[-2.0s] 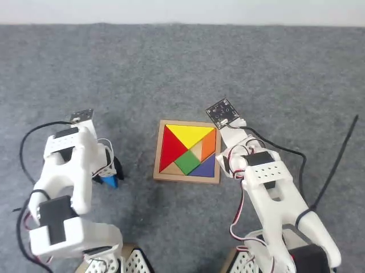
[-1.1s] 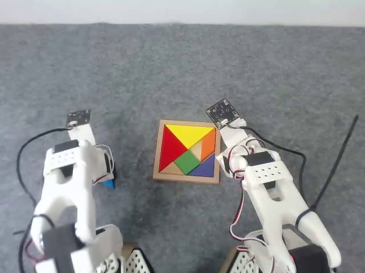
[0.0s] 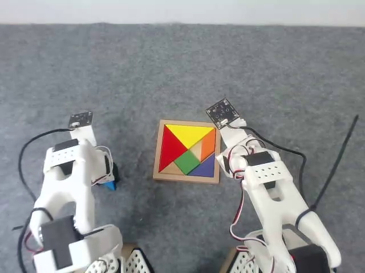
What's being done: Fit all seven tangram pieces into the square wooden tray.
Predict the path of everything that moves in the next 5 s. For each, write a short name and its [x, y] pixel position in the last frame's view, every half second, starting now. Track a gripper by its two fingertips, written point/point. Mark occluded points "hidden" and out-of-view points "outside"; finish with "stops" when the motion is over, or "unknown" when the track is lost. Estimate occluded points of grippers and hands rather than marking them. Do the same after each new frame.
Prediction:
small blue triangle piece: [107, 180] [107, 180] [106, 179] [105, 179] [104, 179] [104, 179] [104, 179] [104, 179] [102, 179] stops
left gripper: [98, 184]/[117, 180] [99, 184]/[116, 180] [97, 184]/[115, 181] [96, 184]/[115, 181] [95, 184]/[114, 182] [94, 183]/[113, 179] [93, 180]/[112, 174] [94, 181]/[112, 175] [91, 182]/[109, 176] stops

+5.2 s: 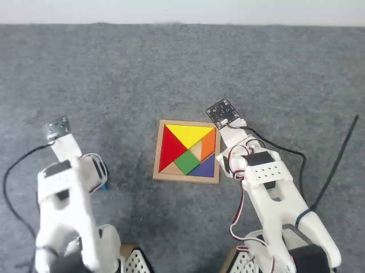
left gripper: [88, 184]/[106, 176] [90, 183]/[107, 176] [91, 183]/[107, 176] [87, 183]/[103, 177] [57, 195]/[70, 185] [29, 222]/[38, 209] [30, 227]/[39, 213] [30, 231]/[38, 218] [29, 233]/[37, 220] stops
right gripper: [235, 171]/[242, 166] [235, 171]/[242, 166] [235, 171]/[242, 166] [235, 171]/[242, 166] [227, 171]/[234, 167] [160, 173]/[167, 165] [112, 174]/[121, 163] [98, 177]/[109, 166] [93, 183]/[105, 171] [96, 183]/[106, 172] [104, 180]/[113, 169]

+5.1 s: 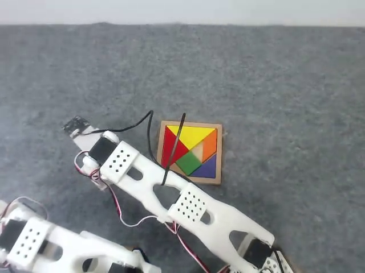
small blue triangle piece: hidden hidden [119, 163] [119, 163] hidden hidden hidden hidden [188, 118] [210, 146] [202, 151]
left gripper: [29, 234]/[37, 221] [29, 234]/[37, 221] [29, 234]/[37, 221] [29, 234]/[37, 221] [29, 234]/[37, 221] [29, 234]/[37, 221] [29, 234]/[37, 221] [29, 234]/[37, 221] [29, 234]/[37, 221] [30, 233]/[38, 220] [39, 225]/[47, 213]
right gripper: [106, 179]/[114, 168] [116, 169]/[124, 158] [122, 150]/[132, 139] [114, 164]/[125, 154] [112, 170]/[124, 161] [115, 169]/[124, 160] [120, 165]/[129, 156] [131, 140]/[140, 132] [174, 122]/[185, 117] [204, 144]/[217, 142] [196, 150]/[209, 148]

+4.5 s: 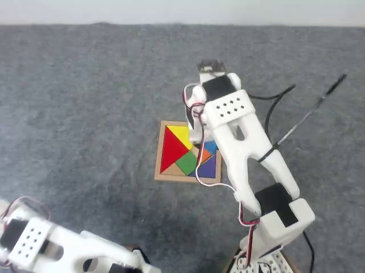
small blue triangle piece: [210, 146] [202, 151] [198, 153] stops
left gripper: [30, 233]/[38, 220] [39, 225]/[47, 213] [46, 220]/[55, 209] [46, 220]/[55, 209] [46, 220]/[55, 209] [46, 220]/[55, 209] [48, 217]/[58, 207] [64, 204]/[74, 198] [92, 189]/[102, 188] [108, 185]/[116, 186] [108, 185]/[115, 186]
right gripper: [204, 144]/[217, 142] [196, 150]/[209, 148] [192, 152]/[205, 150] [192, 152]/[205, 149] [191, 151]/[205, 148] [193, 149]/[208, 146] [214, 150]/[229, 146] [254, 189]/[266, 184] [268, 205]/[276, 204] [267, 208]/[274, 207] [267, 208]/[274, 207]

